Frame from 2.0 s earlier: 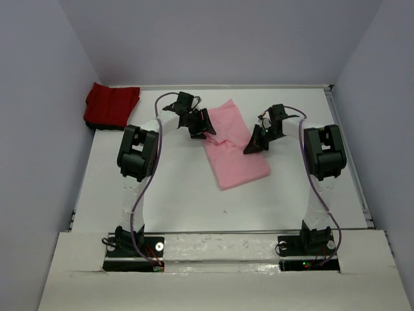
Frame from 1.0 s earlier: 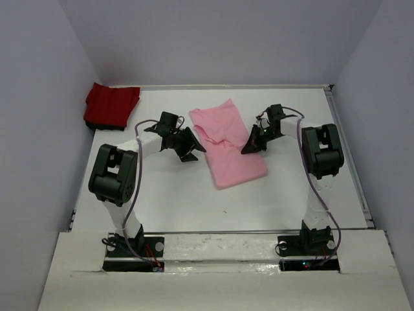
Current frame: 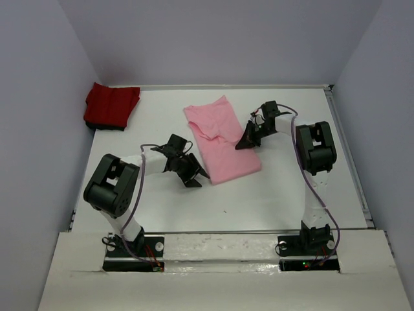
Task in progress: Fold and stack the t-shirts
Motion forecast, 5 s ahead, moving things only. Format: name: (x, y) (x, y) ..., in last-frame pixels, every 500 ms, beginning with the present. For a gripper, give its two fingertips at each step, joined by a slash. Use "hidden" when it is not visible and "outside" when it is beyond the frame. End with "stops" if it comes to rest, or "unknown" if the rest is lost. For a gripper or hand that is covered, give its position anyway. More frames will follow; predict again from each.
pink t-shirt: (223, 140) (222, 139) (221, 139) (222, 138) (226, 138) (229, 137) (232, 136) stops
robot's left gripper: (202, 185)/(209, 177) (209, 185)/(216, 178) (217, 180)/(218, 180) (217, 179)/(217, 179) (209, 174)/(209, 174) (208, 172)/(208, 172) (210, 170)/(210, 170) stops
robot's right gripper: (236, 149)/(236, 149) (235, 148)/(235, 148) (235, 148)/(235, 148) (235, 148)/(235, 148) (243, 150)/(243, 150) (237, 142)/(242, 146) (257, 126)/(262, 131) (262, 170)/(267, 176) (260, 182)/(264, 188) (256, 172)/(260, 177) (255, 169)/(258, 174)

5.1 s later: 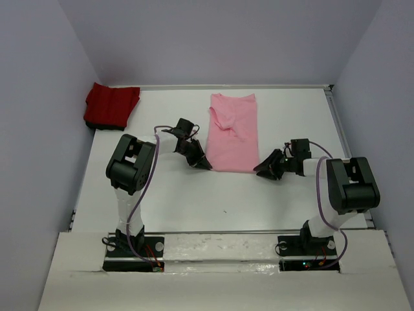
pink t-shirt: (233, 134) (233, 134) (233, 134) (233, 134) (231, 134) (231, 133) (231, 136) (233, 144) (235, 147) (235, 144) (235, 143)
robot's left gripper: (211, 168)/(211, 168) (211, 168)/(211, 168) (211, 168)/(211, 168) (209, 168)/(209, 168) (206, 167)/(206, 167) (205, 166)/(205, 166) (206, 167)/(206, 167) (202, 181)/(202, 181) (202, 177)/(202, 177) (205, 162)/(205, 162) (206, 155)/(206, 155)
robot's right gripper: (255, 169)/(258, 173) (255, 170)/(256, 171) (256, 171)/(256, 171) (258, 171)/(258, 171) (257, 169)/(257, 169) (257, 166)/(257, 166) (257, 166)/(257, 166) (260, 179)/(260, 179) (263, 179)/(263, 179) (264, 168)/(264, 168) (262, 156)/(262, 156)

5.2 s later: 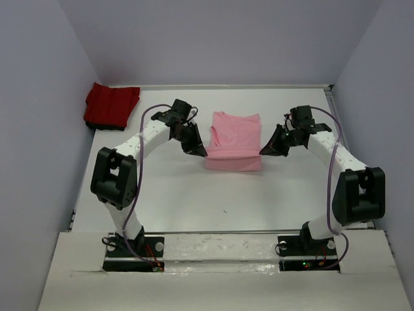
pink t-shirt: (235, 143) (235, 141) (234, 139) (234, 136) (235, 133) (235, 131) (235, 129) (236, 128) (235, 127) (233, 134) (233, 158)
robot's left gripper: (206, 155)/(206, 155) (206, 145)/(206, 145) (206, 137)/(207, 137) (210, 133)/(210, 133) (211, 127)/(211, 127) (212, 123)/(212, 123) (214, 119)/(214, 119) (217, 122)/(217, 122) (214, 125)/(218, 123) (209, 135)/(213, 134) (206, 161)/(210, 160)
robot's right gripper: (261, 153)/(261, 153) (261, 148)/(261, 148) (260, 140)/(260, 140) (260, 139)/(260, 139) (260, 135)/(260, 135) (259, 130)/(259, 130) (259, 126)/(259, 126) (257, 126)/(257, 126) (256, 128)/(256, 128) (255, 133)/(255, 133) (258, 162)/(258, 162)

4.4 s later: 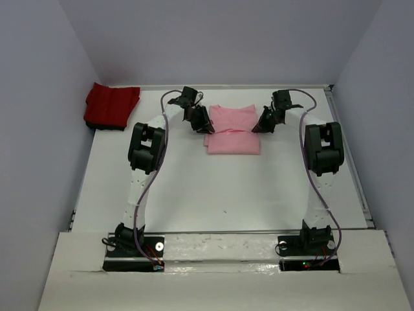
pink t-shirt: (233, 130) (233, 155) (234, 179) stops
robot's left gripper: (210, 134)/(213, 132) (207, 156)/(211, 155) (194, 187)/(198, 186) (197, 178)/(202, 177) (202, 173)/(213, 169) (193, 167)/(203, 163) (194, 167)/(201, 165) (196, 168)/(203, 167) (205, 171)/(213, 171) (207, 172)/(214, 172) (206, 175)/(213, 175)
robot's right gripper: (255, 132)/(255, 132) (257, 158)/(257, 158) (262, 179)/(262, 179) (261, 182)/(261, 182) (252, 172)/(260, 176) (260, 170)/(266, 173) (259, 179)/(264, 182) (259, 175)/(263, 177) (262, 170)/(265, 173) stops

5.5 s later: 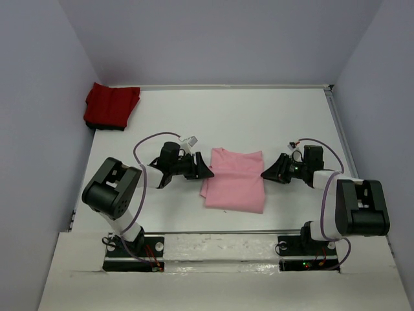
pink t-shirt: (234, 181) (234, 181) (234, 181) (234, 181) (234, 181) (234, 181) (234, 178) (235, 173) (235, 169) (235, 167) (230, 147)
robot's left gripper: (207, 174)/(214, 174) (209, 169)/(215, 169) (210, 169)/(215, 169) (209, 171)/(214, 171) (211, 171)/(213, 171) (212, 170)/(212, 170) (213, 168)/(213, 168) (213, 160)/(213, 160) (217, 152)/(217, 152) (216, 153)/(216, 153) (208, 130)/(208, 130)
robot's right gripper: (261, 174)/(263, 176) (261, 175)/(262, 176) (261, 176)/(262, 176) (261, 176)/(261, 176) (261, 176)/(261, 176) (261, 176)/(261, 176) (262, 174)/(262, 174) (263, 168)/(263, 168) (263, 160)/(263, 160) (263, 158)/(263, 158) (262, 139)/(262, 139)

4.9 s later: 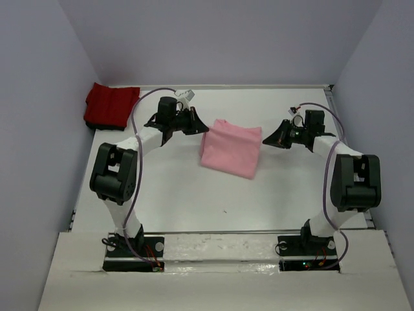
pink t-shirt: (231, 149) (229, 141) (229, 139) (230, 138) (230, 138) (230, 138) (230, 138) (230, 139) (230, 140) (230, 143) (230, 144)
robot's right gripper: (263, 141)/(263, 141) (257, 131)/(257, 131) (250, 129)/(250, 129) (253, 123)/(256, 125) (253, 137)/(256, 139) (252, 138)/(255, 140) (253, 138)/(253, 138) (252, 138)/(252, 138) (252, 146)/(252, 146) stops

